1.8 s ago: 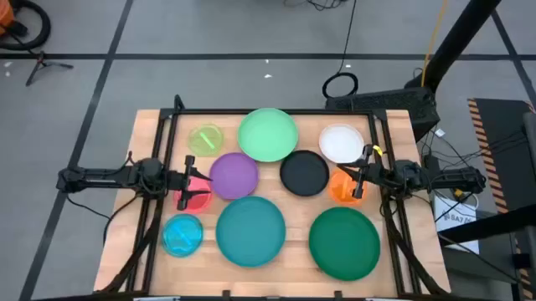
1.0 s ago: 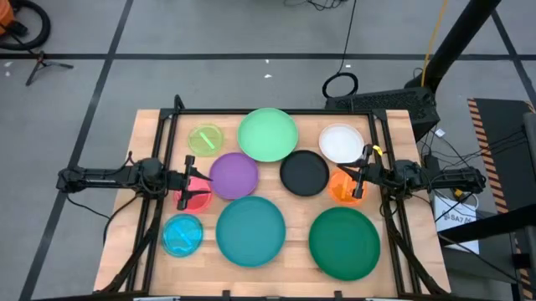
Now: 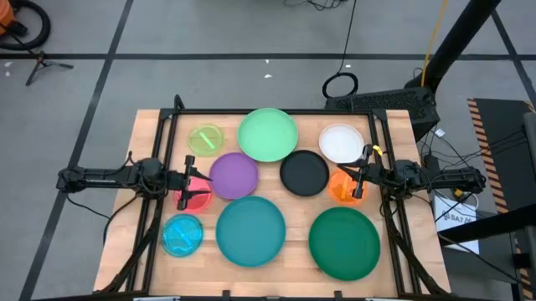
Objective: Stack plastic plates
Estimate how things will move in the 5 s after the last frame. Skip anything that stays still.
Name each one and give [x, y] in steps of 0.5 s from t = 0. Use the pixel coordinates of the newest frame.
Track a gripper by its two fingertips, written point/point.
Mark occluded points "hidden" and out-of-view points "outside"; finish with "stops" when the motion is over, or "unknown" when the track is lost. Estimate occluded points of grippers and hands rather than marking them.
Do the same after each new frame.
robot's left gripper: [213, 182]/[211, 193] [213, 182]/[211, 193] [213, 182]/[211, 193] [213, 182]/[211, 193] [213, 182]/[211, 193] [211, 180]/[210, 192] [170, 164]/[169, 178] [185, 153]/[181, 165] [224, 169]/[223, 176] [220, 212]/[224, 215] [232, 223]/[237, 229]
robot's right gripper: [337, 167]/[337, 166] [337, 167]/[337, 166] [337, 167]/[337, 166] [337, 166]/[337, 166] [338, 166]/[338, 165] [345, 157]/[345, 156] [348, 138]/[349, 137] [344, 136]/[345, 135] stops

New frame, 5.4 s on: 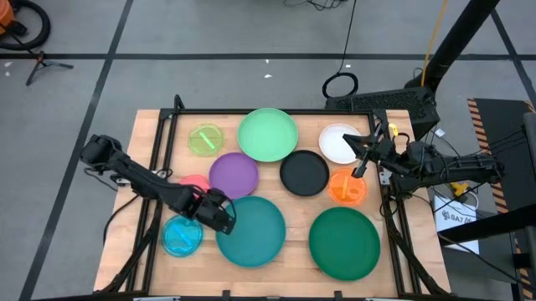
large teal plate: [250, 232] [250, 232] [251, 234] [252, 237] [254, 228] [256, 207] [259, 153] [262, 124] [264, 124] [266, 130] [267, 133]
robot's left gripper: [220, 217]/[228, 222] [216, 210]/[224, 216] [221, 216]/[229, 222] [225, 220]/[226, 221] [229, 214]/[230, 215] [235, 179]/[235, 180] [239, 124]/[239, 125] [241, 96]/[241, 97] [244, 106]/[245, 106] [244, 106]/[245, 107] [247, 109]/[250, 112]
robot's right gripper: [344, 136]/[345, 135] [344, 136]/[344, 135] [344, 136]/[344, 135] [344, 136]/[344, 135] [344, 136]/[344, 136] [341, 140]/[341, 140] [338, 146]/[338, 145] stops

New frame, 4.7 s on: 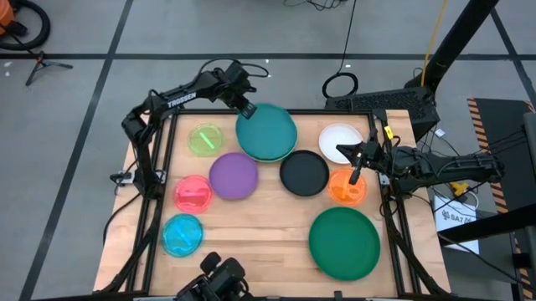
large dark green plate: [344, 243] [344, 243] [344, 243] [344, 243] [344, 243] [344, 243] [345, 243] [346, 243] [346, 242] [337, 249] [320, 247]
robot's left gripper: [243, 105]/[246, 107] [257, 120]/[259, 124] [287, 163]/[287, 169] [282, 173]/[281, 179] [263, 154]/[262, 161] [255, 155]/[256, 162] [243, 142]/[245, 148] stops
robot's right gripper: [337, 147]/[337, 146] [337, 147]/[337, 147] [337, 149]/[337, 148] [321, 165]/[322, 164] [316, 213]/[316, 212] [353, 215]/[354, 214] [337, 216]/[337, 206] [330, 211]/[330, 201] [324, 215]/[323, 205] [324, 216]/[324, 213] [323, 212]/[323, 212]

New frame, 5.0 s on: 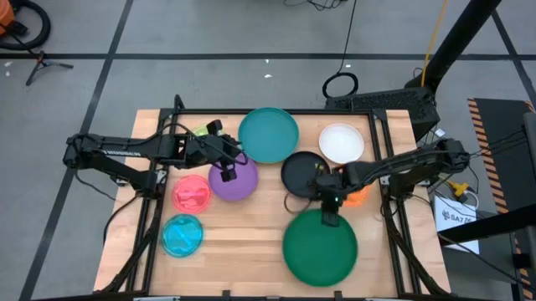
large dark green plate: [320, 247] [284, 195] [261, 139] [264, 137] [267, 135] stops
robot's left gripper: [243, 144]/[244, 150] [228, 143]/[230, 150] [217, 140]/[219, 146] [217, 141]/[219, 148] [216, 142]/[218, 148] [216, 143]/[218, 149] [219, 151]/[221, 157] [221, 156]/[224, 161] [214, 161]/[218, 165] [210, 161]/[214, 164] [214, 164]/[217, 168]
robot's right gripper: [323, 212]/[323, 212] [300, 167]/[300, 167] [282, 121]/[282, 121] [285, 116]/[285, 116] [289, 114]/[290, 113] [290, 113]/[295, 110] [291, 125]/[293, 122] [293, 156]/[294, 152] [306, 158]/[306, 153] stops

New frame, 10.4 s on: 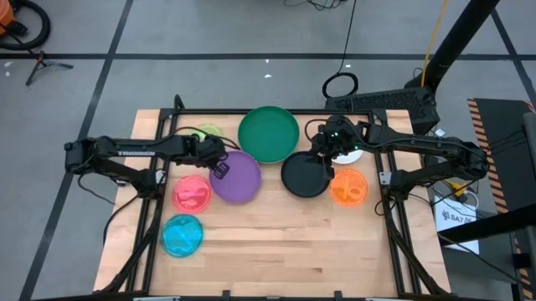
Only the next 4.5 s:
purple plate: [235, 176] [247, 149] [257, 131] [263, 127] [265, 127] [263, 131] [268, 133] stops
robot's left gripper: [218, 159]/[218, 159] [227, 137]/[228, 137] [238, 109]/[238, 109] [244, 111]/[245, 112] [247, 111]/[248, 111] [248, 111]/[250, 113] [253, 121]/[256, 125] [259, 137]/[262, 142] [250, 149]/[251, 155] [239, 152]/[240, 159]
robot's right gripper: [306, 160]/[306, 155] [305, 160]/[305, 155] [306, 160]/[306, 155] [306, 161]/[306, 156] [306, 161]/[306, 156] [306, 160]/[306, 156] [306, 160]/[306, 156] [306, 161]/[307, 157] [300, 177]/[301, 173] [297, 194]/[297, 189]

